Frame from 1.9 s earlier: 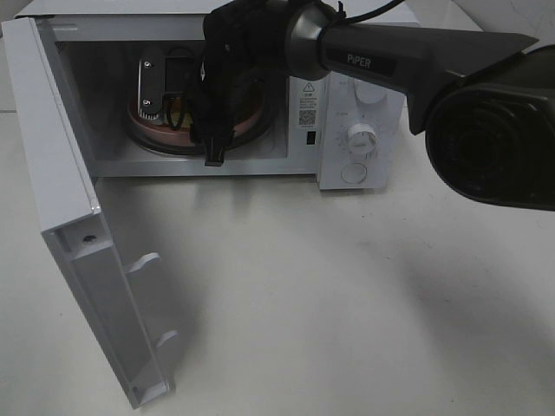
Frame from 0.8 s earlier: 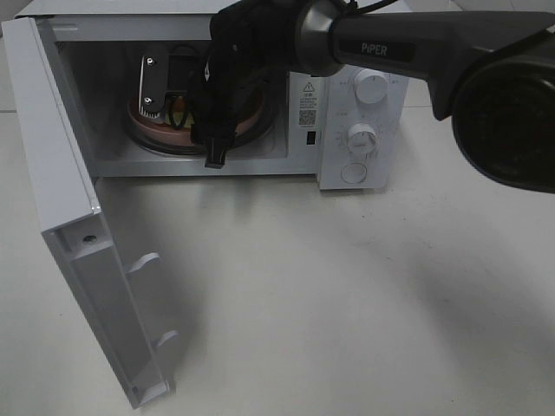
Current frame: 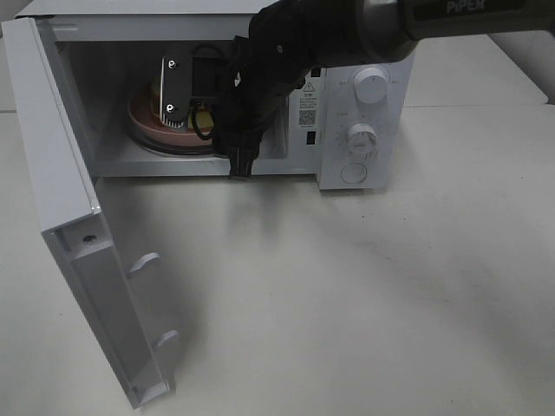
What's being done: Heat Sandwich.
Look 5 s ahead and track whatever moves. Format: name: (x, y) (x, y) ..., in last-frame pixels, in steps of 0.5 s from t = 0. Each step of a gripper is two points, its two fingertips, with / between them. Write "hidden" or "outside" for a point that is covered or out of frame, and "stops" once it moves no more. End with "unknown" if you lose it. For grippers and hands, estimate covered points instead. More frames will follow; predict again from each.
right gripper: (215, 151)/(215, 111) (250, 176)/(252, 130) (294, 213)/(300, 160) (335, 239)/(350, 181) (391, 267)/(429, 205) (488, 304)/(520, 240) outside outside outside outside outside

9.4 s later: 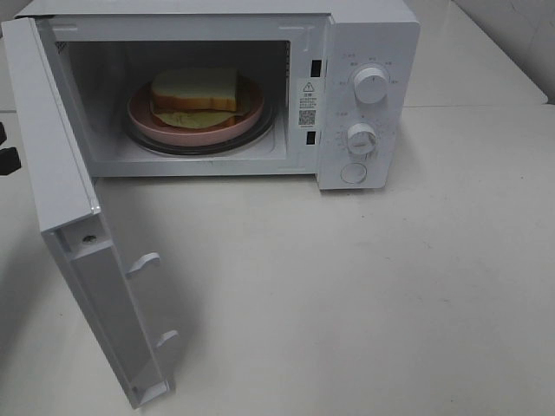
white microwave door: (80, 206) (136, 151) (180, 107) stops
left gripper: (4, 133)/(19, 160) (76, 112)/(87, 143) (140, 93)/(149, 126) (191, 83)/(202, 113) (247, 80)/(265, 112) (275, 80)/(296, 113) (286, 83)/(307, 114) (297, 85)/(319, 115) (265, 109)/(282, 142) (234, 134)/(245, 169) (203, 159)/(208, 196)

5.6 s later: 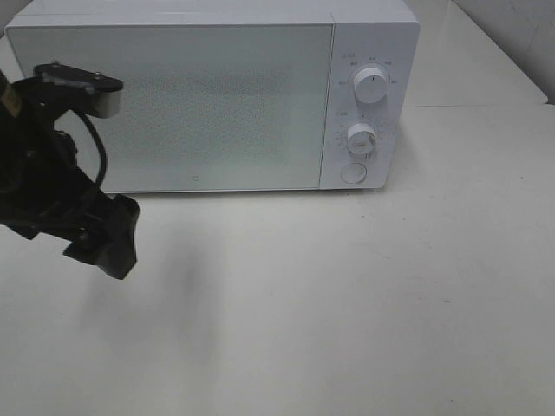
left gripper: (135, 210)/(127, 270) (0, 178)/(10, 217) outside outside outside outside outside outside outside outside outside

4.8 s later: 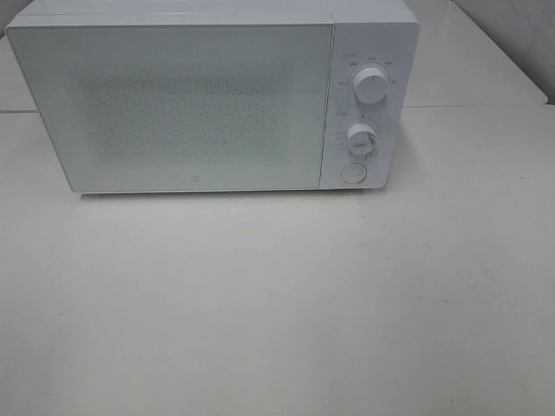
right gripper: outside outside outside outside outside (519, 80)/(553, 62) (508, 100)/(553, 94) (456, 130)/(524, 122) (412, 162)/(488, 155) (390, 171)/(464, 168) (375, 167)/(446, 164)

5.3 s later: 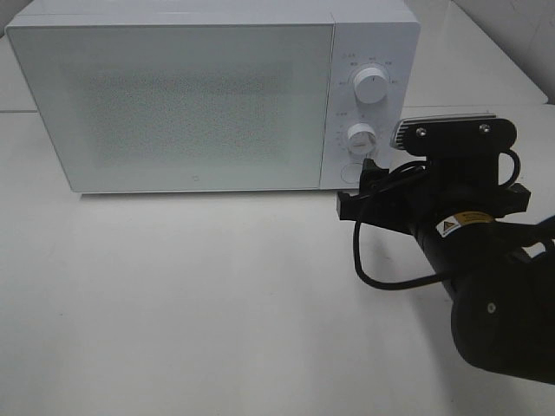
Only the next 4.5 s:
right gripper: (367, 164)/(435, 162) (348, 149)/(405, 148) (334, 140)/(389, 139) (336, 136)/(381, 136) (345, 136)/(375, 136) (346, 135)/(374, 137) (348, 132)/(373, 142) (350, 129)/(372, 146) (354, 127)/(368, 150) (360, 125)/(362, 152)

